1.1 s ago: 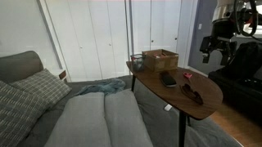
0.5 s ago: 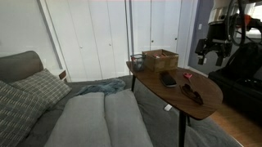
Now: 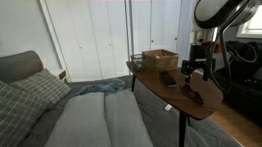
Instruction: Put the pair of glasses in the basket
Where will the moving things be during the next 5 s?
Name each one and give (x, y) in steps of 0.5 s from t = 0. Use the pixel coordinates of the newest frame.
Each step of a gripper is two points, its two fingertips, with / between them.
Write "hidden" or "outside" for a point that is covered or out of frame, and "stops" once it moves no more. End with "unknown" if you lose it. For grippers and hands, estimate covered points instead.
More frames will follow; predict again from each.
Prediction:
dark sunglasses: (192, 94) (192, 94) (193, 89) (194, 81) (193, 66) (171, 43) (154, 34) (147, 32) (142, 40) (140, 46) (142, 52)
gripper: (204, 80)/(188, 82) (202, 88)/(192, 90) (195, 90)/(194, 90) (196, 73)/(194, 73) (198, 65)/(196, 65) (172, 40)/(170, 40) (157, 29)/(156, 30) (146, 29)/(145, 29) (141, 40)/(140, 40) (140, 40)/(139, 40) (142, 42)/(141, 42)

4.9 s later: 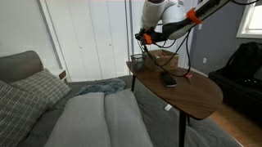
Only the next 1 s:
dark sunglasses: (142, 49) (139, 59) (138, 62)
gripper: (143, 41)/(142, 41) (139, 45)/(138, 45) (139, 40)/(132, 41)

